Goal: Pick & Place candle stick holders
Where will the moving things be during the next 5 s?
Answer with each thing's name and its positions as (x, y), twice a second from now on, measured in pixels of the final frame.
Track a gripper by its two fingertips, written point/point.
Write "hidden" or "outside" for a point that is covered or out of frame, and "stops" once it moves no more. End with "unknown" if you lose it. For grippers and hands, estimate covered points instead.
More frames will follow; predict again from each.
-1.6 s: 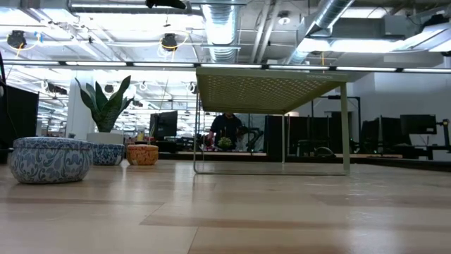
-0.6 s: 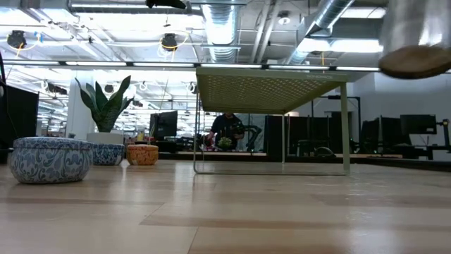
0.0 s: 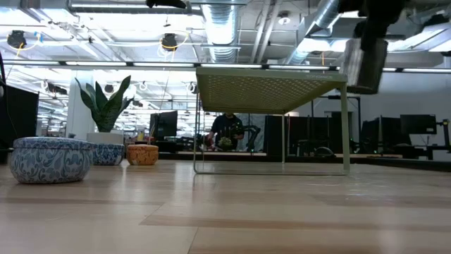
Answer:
metal cylinder with brown base: (363, 66) (336, 72) (310, 78) (288, 83) (285, 84) hidden hidden hidden hidden hidden hidden
robot's right gripper: (362, 50)/(356, 63) (308, 45)/(309, 49) (284, 66)/(284, 70) (281, 73)/(282, 77) (277, 71)/(277, 76) (274, 70)/(275, 75) (274, 48)/(277, 53) (306, 63)/(307, 64) (292, 82)/(292, 82) (310, 71)/(310, 71) (406, 23)/(398, 43)

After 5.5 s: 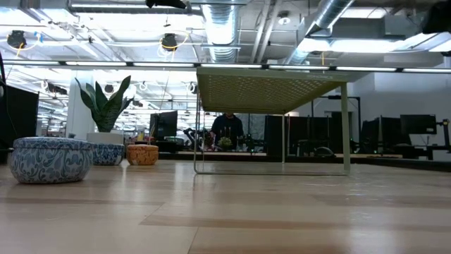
clear glass candlestick holder: hidden hidden hidden hidden hidden hidden (381, 67) (356, 67) (313, 68) (288, 69) (288, 71)
robot's right gripper: outside outside outside outside outside outside (406, 55)/(402, 64) (350, 41)/(348, 47) (292, 46)/(291, 51) (287, 62)/(286, 67) (288, 62)/(287, 68)

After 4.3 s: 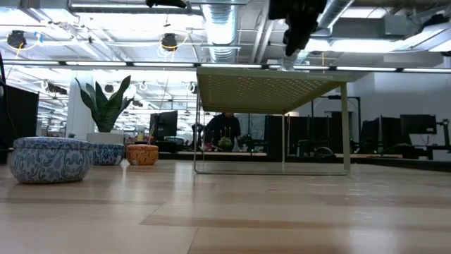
robot's left gripper: (186, 5)/outside (186, 5)/outside (186, 5)/outside (186, 5)/outside (186, 5)/outside (183, 10)/outside (151, 24)/outside (79, 41)/(84, 9) outside outside outside
robot's right gripper: (288, 56)/(286, 61) (288, 63)/(287, 68) (287, 62)/(285, 68) (282, 61)/(281, 67) (281, 56)/(280, 65) (278, 42)/(276, 53) outside/(279, 10) outside/(293, 3) outside/(293, 6) stops

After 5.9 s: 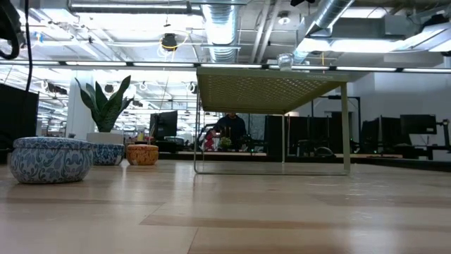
amber glass candlestick holder: hidden hidden hidden hidden hidden (167, 28) (214, 33) (224, 49) (233, 62) (233, 66) (234, 66)
robot's left gripper: outside outside outside outside (83, 47)/(94, 31) (159, 15)/outside (211, 30)/(218, 17) (226, 51)/(234, 41) (223, 56)/(230, 46) (227, 60)/(234, 50) (230, 61)/(237, 52)

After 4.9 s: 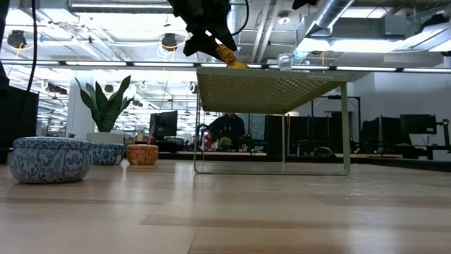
amber glass candlestick holder: (234, 66) (235, 67) (223, 67) (223, 67) (223, 67) (239, 68) (248, 70) stops
robot's left gripper: (228, 61)/(235, 52) (230, 62)/(237, 52) (233, 54)/(240, 42) (187, 39)/(188, 37) (214, 53)/(214, 53) (232, 61)/(232, 61) (241, 66)/(241, 66) (176, 45)/(177, 41) outside outside outside

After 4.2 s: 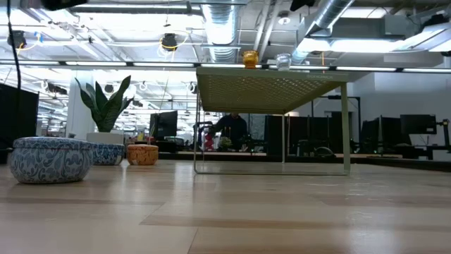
clear glass candlestick holder: hidden hidden hidden hidden hidden hidden hidden hidden hidden (52, 49) (155, 38)
robot's left gripper: outside outside outside outside outside outside outside outside outside (113, 16)/outside (169, 24)/(175, 12)

